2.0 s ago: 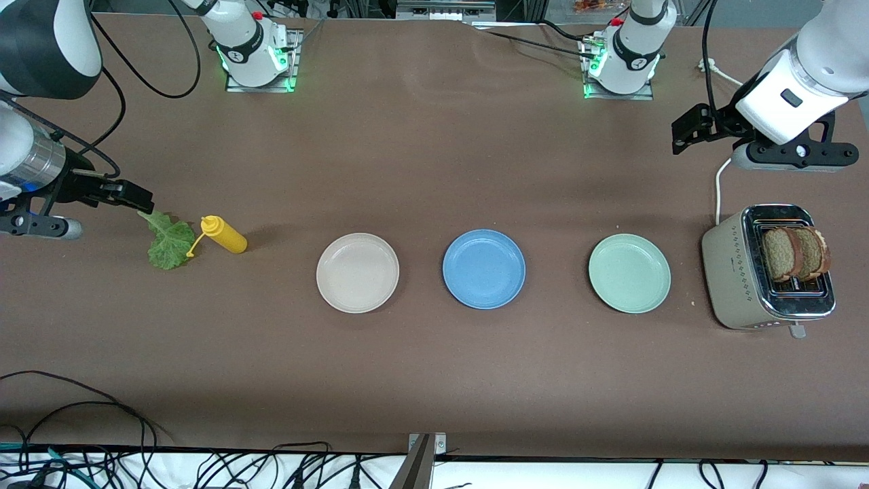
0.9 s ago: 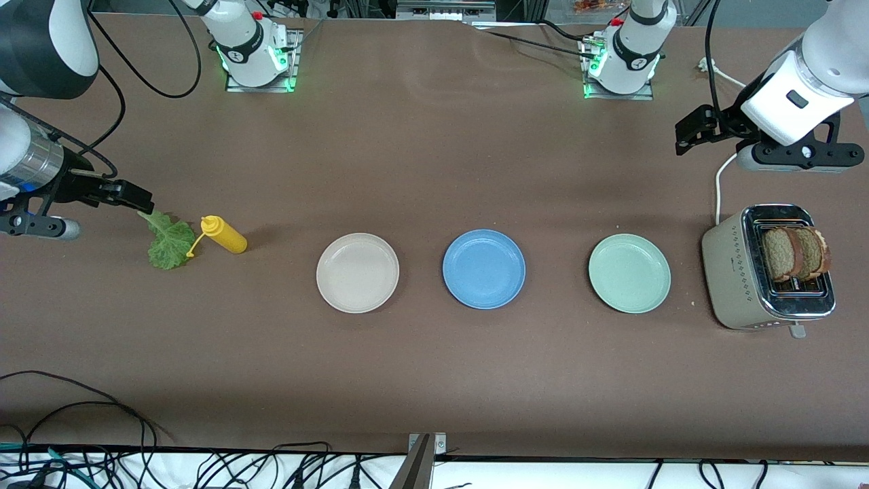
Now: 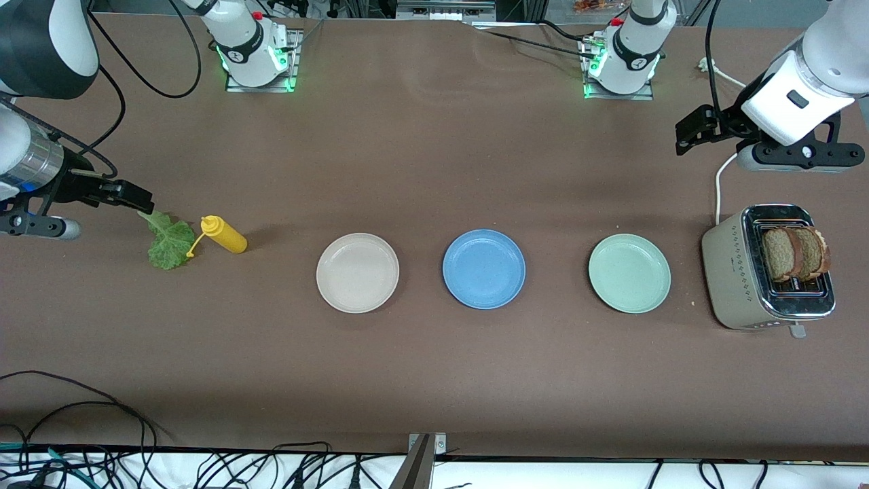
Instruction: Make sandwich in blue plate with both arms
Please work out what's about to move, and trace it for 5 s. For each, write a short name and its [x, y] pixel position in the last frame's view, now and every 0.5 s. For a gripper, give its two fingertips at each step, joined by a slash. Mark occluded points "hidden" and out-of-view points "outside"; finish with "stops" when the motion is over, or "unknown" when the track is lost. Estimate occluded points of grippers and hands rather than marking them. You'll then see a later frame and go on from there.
robot's left gripper: [680, 149]/[736, 151] [680, 149]/[736, 151] [679, 149]/[735, 151] [680, 149]/[736, 150] [680, 148]/[735, 150] [679, 148]/[735, 150] [680, 148]/[736, 150] [699, 163]/[754, 162] [748, 211]/[798, 210] [780, 240]/[826, 239] [782, 249]/[826, 251]

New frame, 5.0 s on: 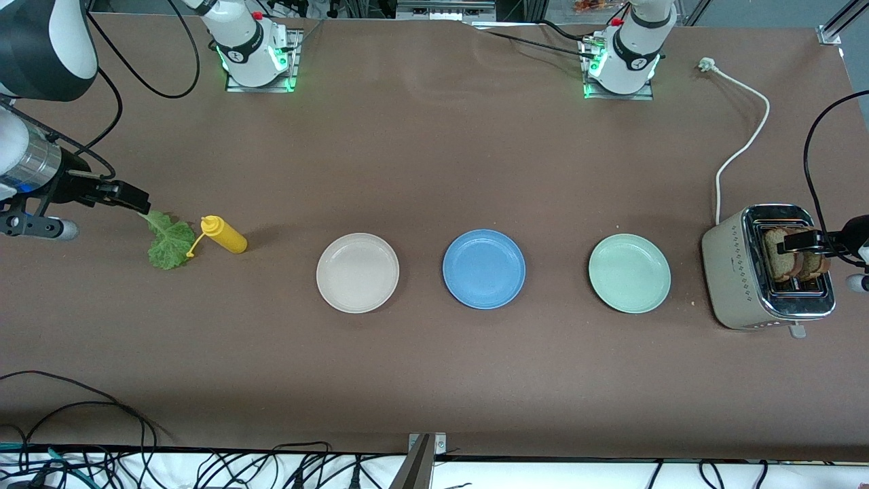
brown bread slice: [774, 255] [774, 255] [773, 255] [781, 253] [781, 250] [729, 244] [641, 236] [556, 240] [491, 239] [478, 246] [479, 252]
robot's left gripper: [781, 249]/[826, 252] [777, 249]/[809, 251] [784, 250]/[790, 250] [792, 250]/[797, 251] [810, 236]/[815, 237] [771, 227]/[776, 229] [656, 227]/[659, 229] [573, 236]/[575, 238] [506, 237]/[508, 238] [494, 246]/[495, 247] [492, 250]/[494, 251]

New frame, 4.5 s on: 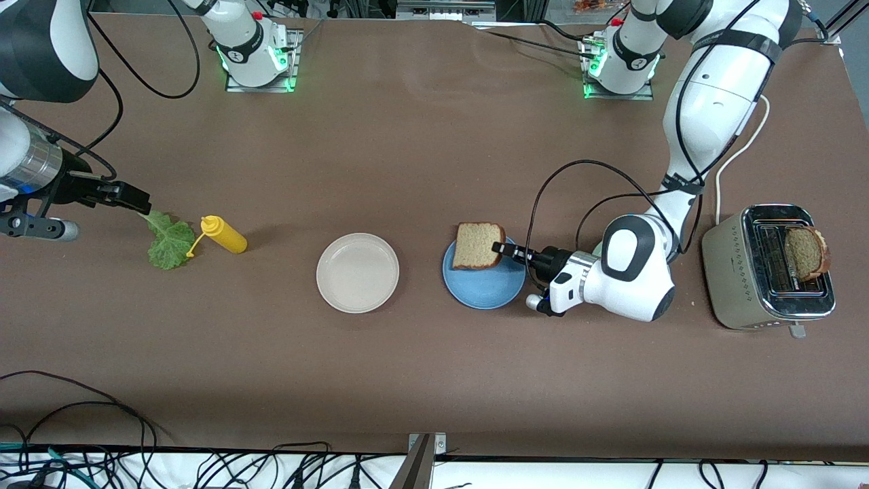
brown bread slice: [478, 246] [479, 252] [481, 259] [482, 264] stops
robot's left gripper: [494, 246]/[495, 247] [492, 250]/[494, 251] [494, 254]/[497, 256] [509, 259]/[521, 272] [544, 261]/[565, 286] [599, 243]/[636, 270] [659, 188]/[708, 212] [707, 174]/[761, 193] [707, 176]/[763, 194] [718, 164]/[773, 179] [732, 170]/[789, 184]
robot's right gripper: [96, 203]/[146, 210] [96, 203]/[146, 210] [96, 203]/[146, 210] [96, 203]/[146, 210] [96, 203]/[146, 210] [89, 209]/[140, 210] [87, 230]/[134, 220] [117, 239]/[154, 221] [135, 244]/[166, 223] [153, 241]/[178, 221] [166, 234]/[172, 229]

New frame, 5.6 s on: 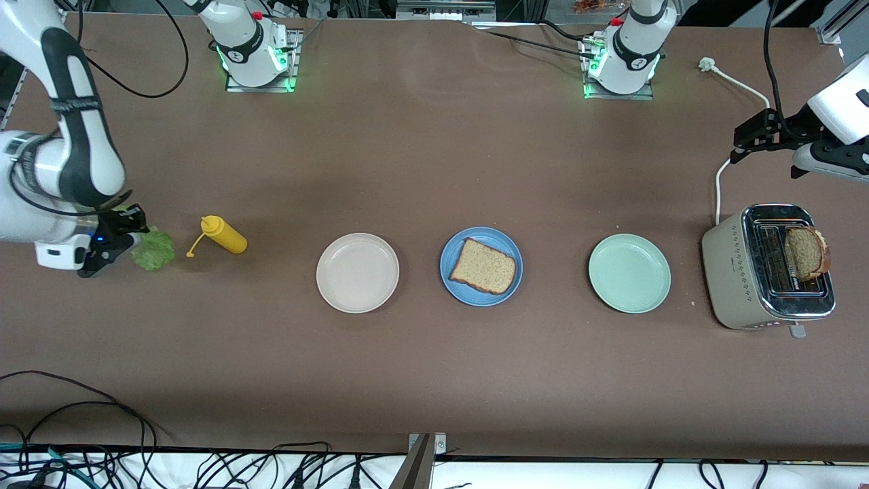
green lettuce leaf: [149, 243] [183, 230] [285, 233] [391, 238] [450, 244] [468, 254] [478, 262] [477, 266] stops
robot's left gripper: [734, 159]/[791, 172] [778, 155]/[838, 165] stops
robot's right gripper: [141, 231]/[144, 229] [160, 211]/[164, 209] [278, 215]/[282, 214] [408, 220]/[411, 219] [461, 219]/[465, 218] [477, 233]/[480, 231] [478, 251]/[481, 249] [479, 255]/[483, 253] [466, 260]/[493, 246] [461, 265]/[495, 249] [412, 250]/[452, 238]

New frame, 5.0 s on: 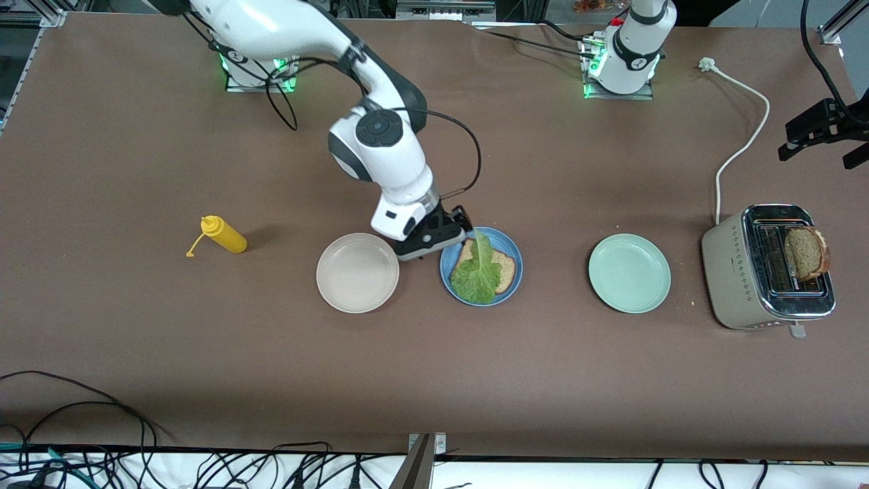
robot's right gripper: [420, 254]/[459, 242] [313, 215]/[360, 210] [172, 214]/[226, 205] [103, 203]/[156, 200] [110, 201]/[156, 193] [126, 212]/[165, 194] [151, 215]/[186, 194] [170, 220]/[202, 198] [172, 221]/[203, 198] [173, 221]/[204, 199] [181, 224]/[211, 201]

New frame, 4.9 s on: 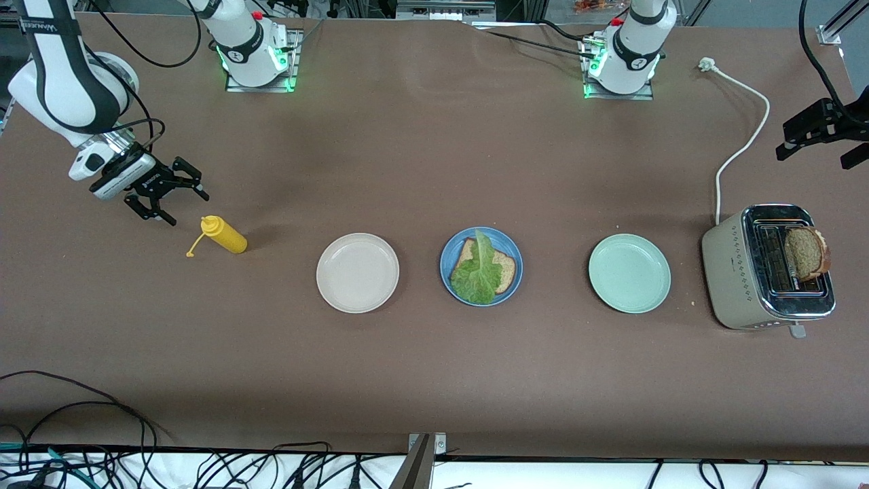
yellow mustard bottle: [224, 235] [224, 235] [224, 235] [224, 235] [224, 235] [224, 235] [224, 237] [229, 246] [235, 256] [252, 262] [242, 270]
robot's right gripper: [177, 223]/[207, 200] [191, 227]/[219, 203] [199, 233]/[226, 208] [209, 236]/[235, 211] [209, 241]/[235, 215] [213, 245]/[238, 219] [225, 243]/[237, 230] [215, 252]/[223, 244] [221, 263]/[223, 261] [253, 264]/[256, 262] [249, 269]/[252, 266]

